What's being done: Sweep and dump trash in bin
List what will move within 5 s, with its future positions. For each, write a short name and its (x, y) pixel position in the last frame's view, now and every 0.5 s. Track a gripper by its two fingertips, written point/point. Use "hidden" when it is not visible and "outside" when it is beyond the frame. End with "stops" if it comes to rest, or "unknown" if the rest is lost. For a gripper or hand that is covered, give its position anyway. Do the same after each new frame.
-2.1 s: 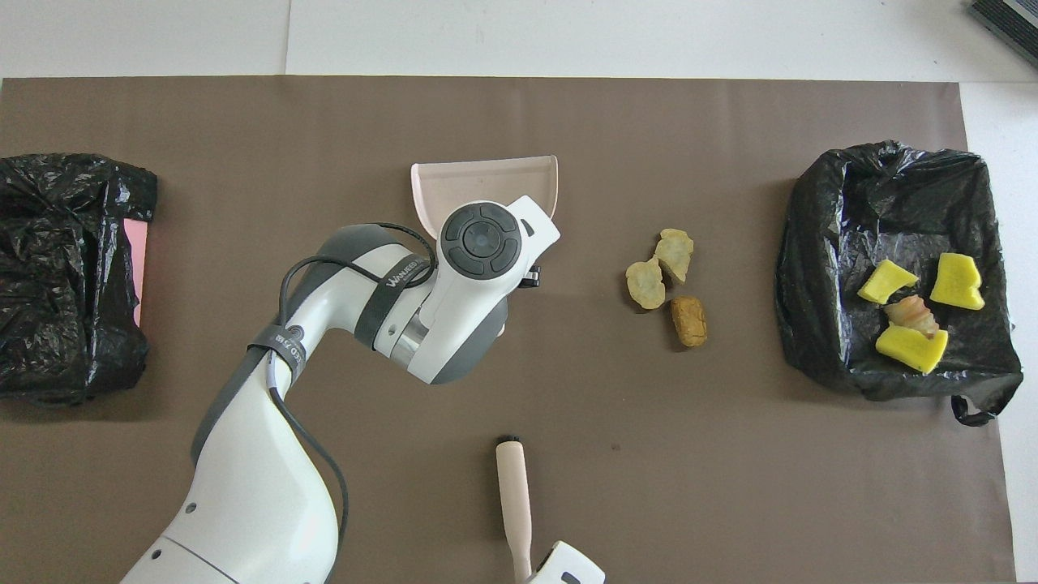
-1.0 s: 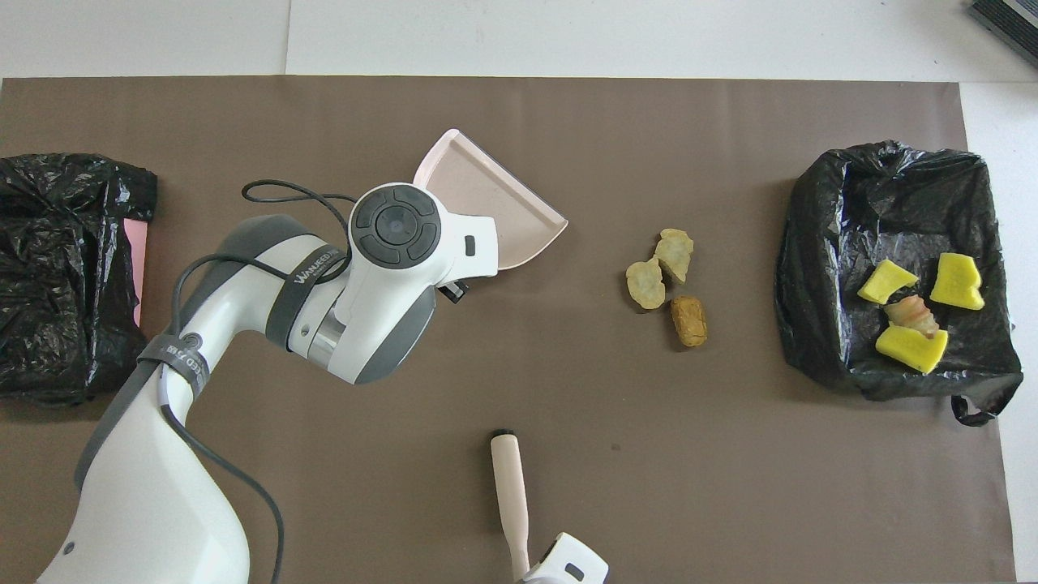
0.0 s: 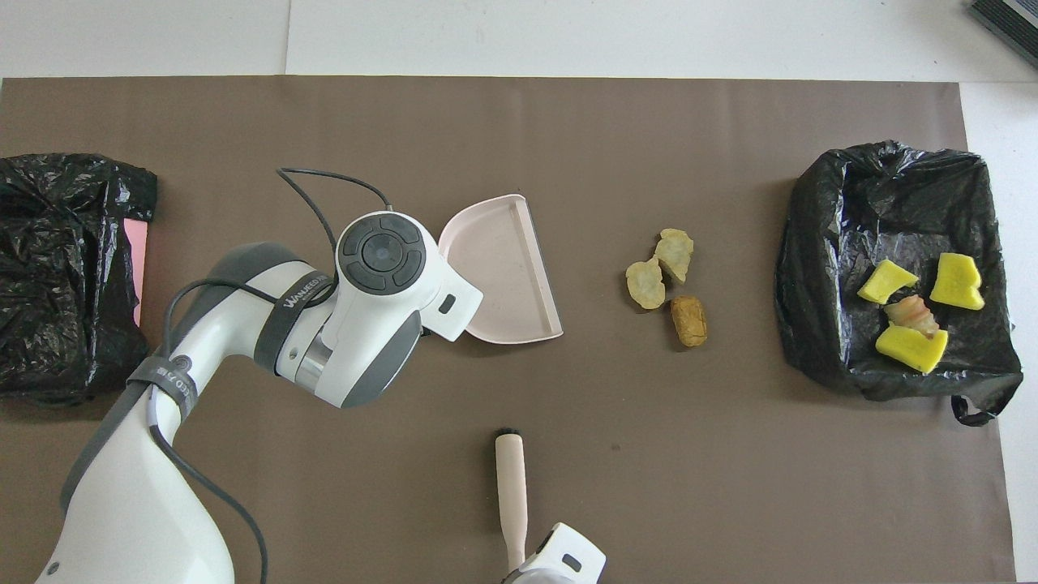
pale pink dustpan: (485, 277) (487, 282) (517, 297) (529, 312) (534, 326) (531, 326) (509, 320) (449, 296) (303, 248) (110, 226) hidden
beige hand brush: (514, 521) (530, 507) (665, 417) (757, 320) (718, 319) (619, 341) (594, 359) (624, 415) (572, 474) (549, 489) (540, 491)
pale yellow food scrap: (675, 253) (675, 253) (675, 253) (675, 253) (658, 259) (563, 289) (502, 297) (446, 273) (303, 232) (89, 217) hidden
small striped croissant: (646, 284) (646, 284) (646, 284) (646, 284) (632, 291) (558, 329) (512, 341) (449, 320) (311, 280) (107, 266) hidden
golden brown nugget: (689, 321) (689, 321) (689, 321) (689, 321) (674, 328) (599, 363) (559, 371) (504, 348) (371, 298) (171, 272) (38, 274)
robot's left gripper: (417, 298)/(412, 278) (419, 302)/(415, 282) (449, 322)/(443, 303) (461, 335)/(456, 315) (465, 351)/(460, 331) (463, 352)/(458, 332) (445, 344)/(441, 324) (383, 315)/(381, 295) (217, 284)/(211, 261) outside outside
robot's right gripper: (532, 582)/outside (551, 573)/(533, 578) (682, 478)/(662, 481) (785, 343)/(767, 349) (748, 351)/(732, 357) (620, 395)/(605, 400) (641, 388)/(624, 392) (669, 457)/(650, 459) (584, 541)/(565, 541) (558, 548)/(540, 547) (557, 549)/(522, 549)

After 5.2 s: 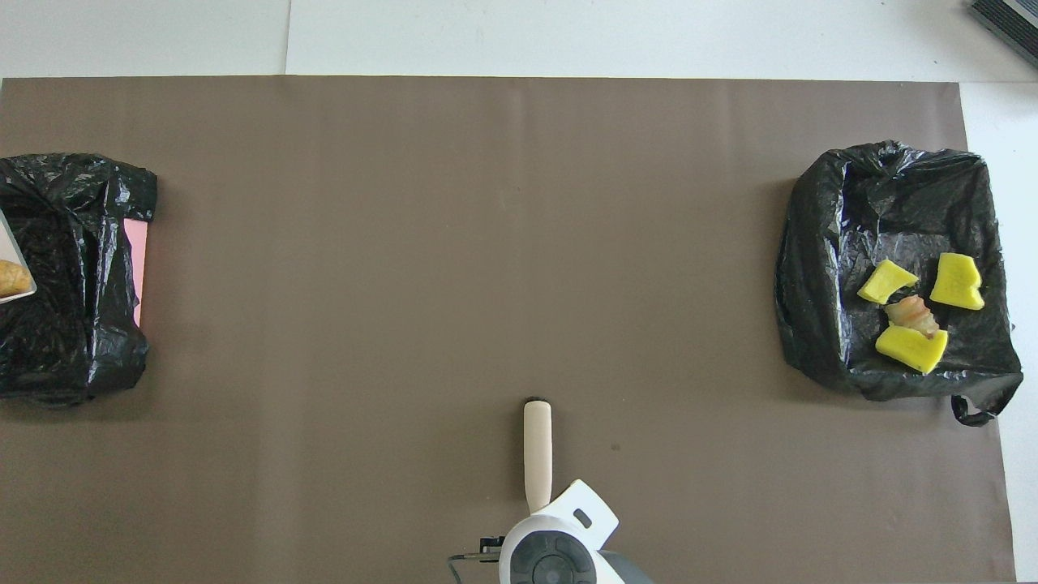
pale pink dustpan: hidden hidden hidden hidden (64, 204) (243, 176) (373, 186) (484, 202) (537, 217) stops
golden brown nugget: (3, 279) (23, 301) (49, 326) stops
robot's left gripper: outside outside outside outside outside (186, 248)/(165, 232) (390, 264)/(367, 257) (510, 265)/(489, 263) (541, 276)/(521, 274) (556, 275)/(512, 272) (502, 216)/(432, 209)
robot's right gripper: (563, 546)/(511, 545) (600, 449)/(534, 441) (679, 355)/(606, 352) (787, 309)/(704, 304) (918, 305)/(822, 296) outside/(988, 297) outside/(990, 301) outside/(985, 301) stops

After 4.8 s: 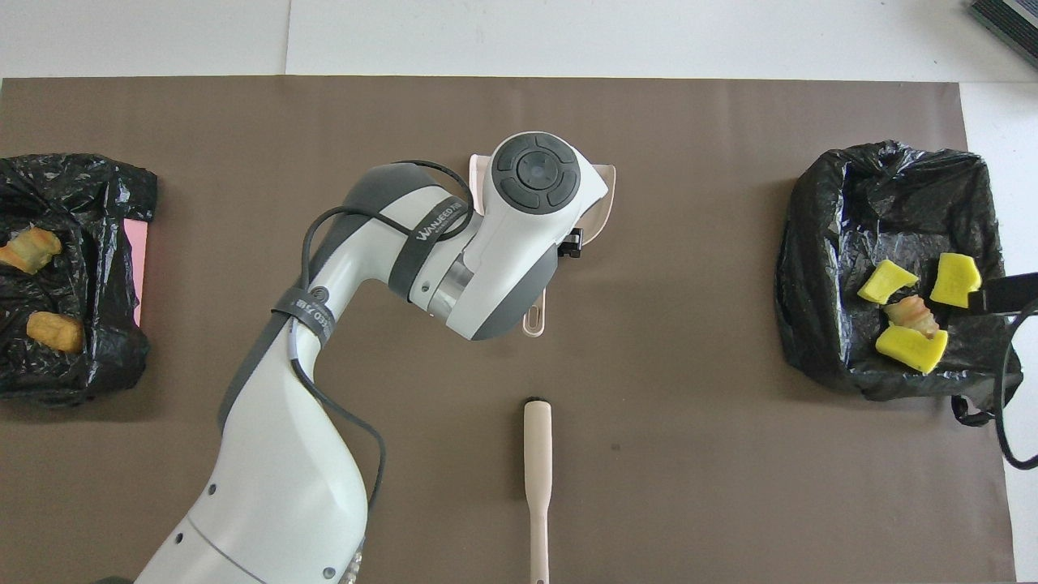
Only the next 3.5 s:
robot's left gripper: (550, 247)/(487, 241) (386, 208)/(306, 196) (191, 250)/(95, 231) (133, 284)/(34, 265) (116, 282)/(16, 265) (116, 281)/(17, 264) (102, 279)/outside (103, 279)/(0, 262)
robot's right gripper: outside/(978, 302) outside/(973, 302) outside/(969, 302) outside/(963, 302) outside/(962, 304) outside/(948, 305) outside/(946, 294) outside/(946, 294)

